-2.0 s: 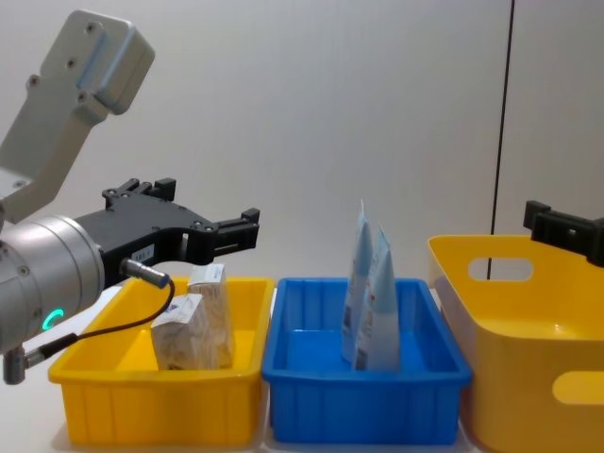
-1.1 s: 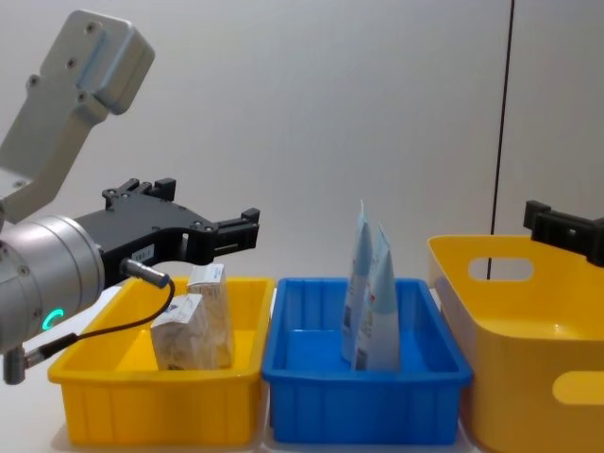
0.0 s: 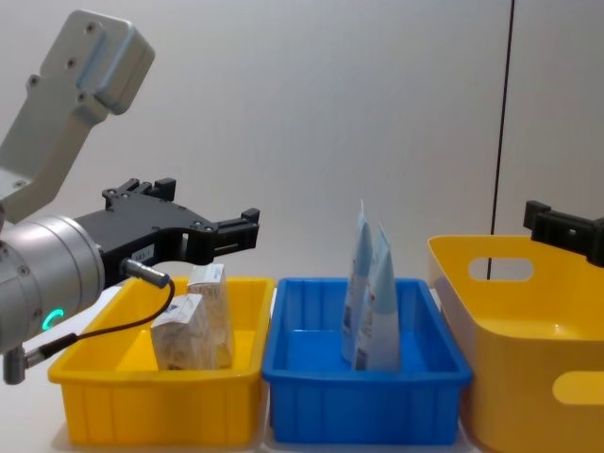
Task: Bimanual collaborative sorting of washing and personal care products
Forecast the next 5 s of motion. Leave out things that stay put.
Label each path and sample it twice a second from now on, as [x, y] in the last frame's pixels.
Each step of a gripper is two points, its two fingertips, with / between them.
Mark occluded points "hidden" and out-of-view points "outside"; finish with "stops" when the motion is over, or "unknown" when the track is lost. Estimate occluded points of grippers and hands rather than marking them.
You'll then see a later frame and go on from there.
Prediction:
left gripper: [168, 186]/[253, 218] [167, 188]/[252, 219] [155, 232]/[240, 258] [142, 276]/[227, 298] [138, 299]/[221, 313] [132, 305]/[213, 315] [130, 306]/[212, 314] [142, 307]/[222, 314] [148, 309]/[227, 315] [151, 314]/[226, 321] [162, 319]/[218, 325]

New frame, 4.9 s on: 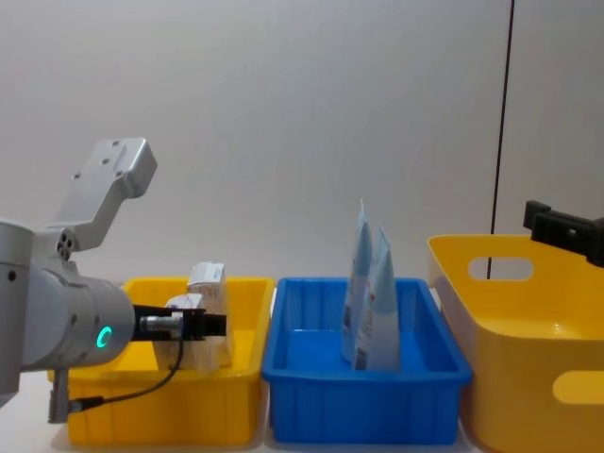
white leaf-patterned box: [186, 351] [189, 349] [190, 345] [176, 300] [175, 252] [213, 233] [257, 226] [307, 244] [352, 277] [377, 296] [398, 305]
left gripper: [159, 319]/[221, 325] [174, 321]/[209, 327] [175, 316]/[210, 322] [159, 268]/[193, 276] [155, 220]/[189, 228] [189, 197]/[224, 208] [230, 187]/[265, 200] [278, 197]/[312, 214] [316, 217]/[350, 241] [336, 226]/[370, 255] [353, 230]/[389, 260]

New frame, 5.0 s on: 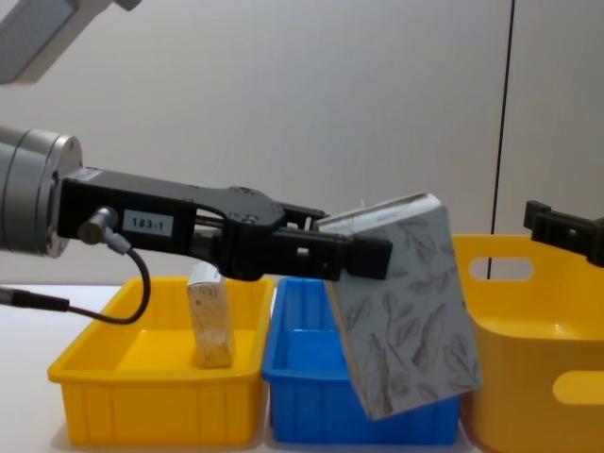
right gripper: [529, 214]/[602, 196] [529, 214]/[602, 196] [523, 215]/[602, 196] [508, 215]/[583, 196] [510, 231]/[567, 198] [535, 257]/[561, 209] [561, 282]/[555, 219] [551, 311]/[529, 236] [508, 341]/[490, 259] [470, 359]/[458, 277] [457, 363]/[445, 282]

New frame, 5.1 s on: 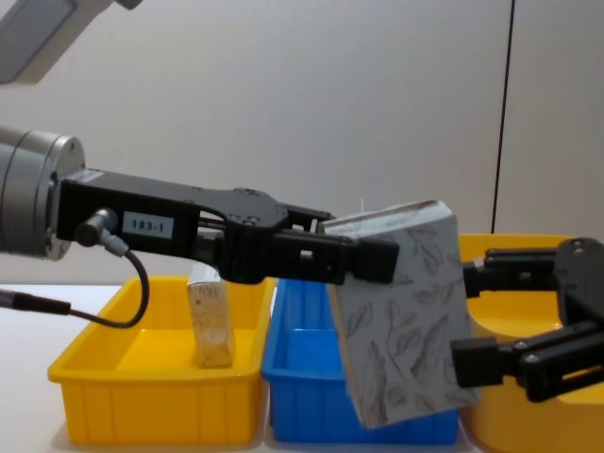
white leaf-patterned box: [400, 312] [402, 313] [402, 313] [402, 313] [402, 313] [402, 313] [402, 313] [401, 311] [401, 305] [407, 289] [430, 295]
left gripper: [359, 232]/[395, 262] [359, 233]/[396, 263] [359, 233]/[396, 263] [359, 233]/[396, 263] [359, 233]/[396, 263] [359, 233]/[396, 263] [359, 233]/[396, 263] [359, 232]/[396, 263] [358, 229]/[397, 264] [353, 224]/[403, 271] [335, 215]/[388, 259]
right gripper: [455, 363]/[444, 282] [477, 359]/[463, 278] [483, 361]/[469, 286] [457, 357]/[452, 290] [445, 375]/[445, 312] [425, 370]/[434, 309] [410, 363]/[423, 310] [404, 353]/[416, 315] [404, 344]/[413, 314] [410, 328]/[419, 298] [432, 333]/[441, 302]

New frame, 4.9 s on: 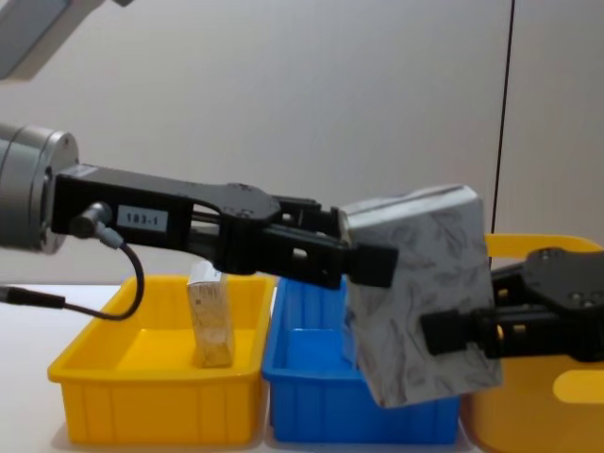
white leaf-patterned box: [422, 295] [461, 292] [502, 276] [542, 240] [574, 196] [593, 188] [586, 216] [571, 232] [531, 337] [522, 372] [522, 377]
left gripper: [342, 219]/[394, 267] [311, 197]/[363, 226] [281, 183]/[335, 196] [258, 182]/[316, 189] [252, 183]/[311, 188] stops
right gripper: [425, 334]/[433, 302] [464, 330]/[470, 300] [504, 312]/[508, 286] [539, 273]/[543, 255] [565, 225]/[565, 214] [584, 214]/[585, 205] [579, 239]/[584, 232] [564, 254]/[573, 247] [548, 261]/[588, 246] [539, 265]/[596, 245] [534, 265]/[596, 244]

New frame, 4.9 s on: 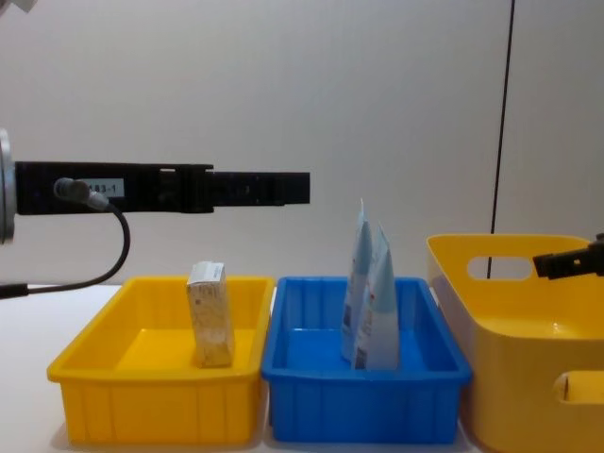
right gripper: [535, 266]/[597, 244] [530, 263]/[591, 240] [510, 250]/[570, 228] [481, 253]/[541, 231] [447, 270]/[508, 247] [414, 282]/[477, 259] [400, 281]/[464, 259] [404, 282]/[468, 259] [403, 277]/[461, 260] [387, 275]/[442, 260] [371, 274]/[422, 260]

